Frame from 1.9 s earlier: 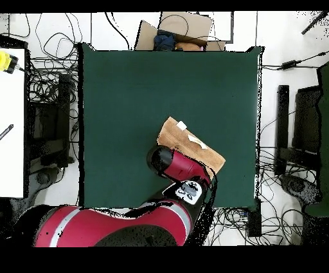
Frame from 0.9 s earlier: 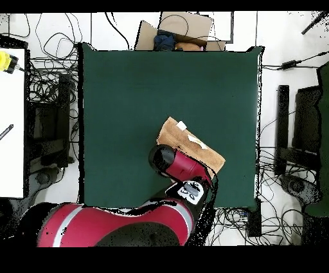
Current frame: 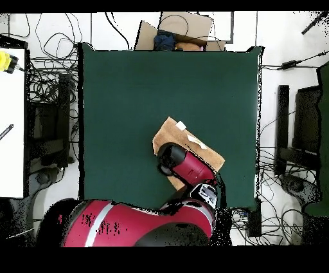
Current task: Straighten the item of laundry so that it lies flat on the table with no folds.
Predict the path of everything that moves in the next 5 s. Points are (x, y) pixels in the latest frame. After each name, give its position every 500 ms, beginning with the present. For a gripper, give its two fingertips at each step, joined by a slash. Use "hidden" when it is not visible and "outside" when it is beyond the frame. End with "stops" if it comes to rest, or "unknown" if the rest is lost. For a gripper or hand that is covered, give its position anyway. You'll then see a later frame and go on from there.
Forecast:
gripper: (171, 162)/(179, 167) (164, 164)/(172, 170) (151, 167)/(159, 172) (143, 166)/(151, 172) (143, 166)/(150, 172) (140, 162)/(147, 169) (136, 162)/(143, 168) (126, 171)/(134, 176) (129, 166)/(138, 171) (136, 159)/(145, 164) (153, 157)/(162, 162)

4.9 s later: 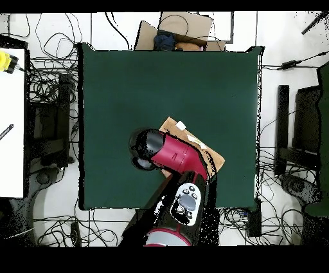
gripper: (150, 157)/(159, 162) (159, 156)/(169, 160) (173, 145)/(182, 149) (179, 134)/(188, 138) (186, 131)/(195, 135) (188, 134)/(197, 139) (181, 139)/(190, 144) (175, 145)/(183, 150) (172, 149)/(180, 153) (171, 156)/(180, 159) (179, 161)/(189, 163)

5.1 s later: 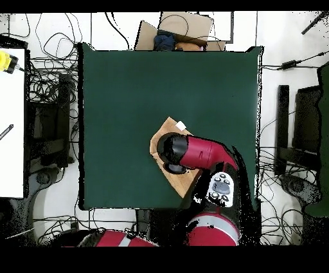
gripper: (181, 162)/(191, 164) (192, 166)/(202, 169) (202, 169)/(211, 173) (197, 171)/(206, 175) (186, 173)/(194, 177) (176, 173)/(184, 176) (171, 175)/(179, 177) (169, 175)/(178, 176) (170, 177)/(179, 178) (173, 174)/(183, 175) (176, 169)/(185, 170)

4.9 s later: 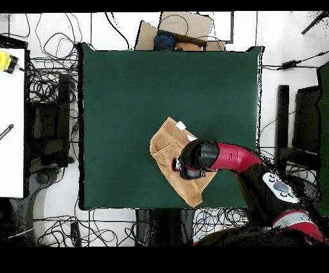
gripper: (175, 170)/(184, 171) (178, 168)/(188, 169) (182, 169)/(191, 170) (185, 168)/(194, 169) (181, 168)/(190, 169) (180, 168)/(183, 168) (179, 169)/(179, 169) (179, 170)/(179, 170) (178, 171)/(178, 171) (172, 171)/(172, 171) (167, 175)/(167, 175)

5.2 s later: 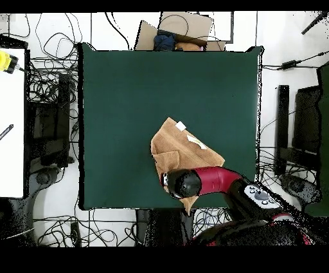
tan towel with white tags: (185, 162) (185, 163) (185, 164) (185, 164) (185, 164) (186, 163) (189, 163) (191, 163) stops
gripper: (169, 177)/(169, 177) (174, 179)/(174, 179) (174, 179)/(174, 179) (174, 180)/(174, 180) (176, 182)/(176, 182) (181, 180)/(181, 180) (188, 183)/(188, 183) (189, 184)/(189, 184) (193, 187)/(193, 187) stops

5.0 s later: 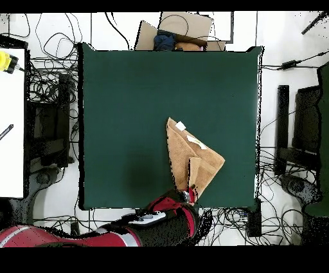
tan towel with white tags: (192, 163) (190, 164) (191, 166) (190, 168) (189, 171) (188, 174) (188, 175) (187, 181) (186, 182) (186, 184) (184, 185)
gripper: (192, 186)/(192, 186) (189, 185)/(189, 185) (184, 191)/(184, 191) (181, 193)/(181, 193) (179, 197)/(179, 197) (177, 201)/(177, 201) (175, 201)/(175, 201) (175, 207)/(175, 207) (175, 209)/(175, 209) (175, 209)/(175, 209) (172, 208)/(172, 208)

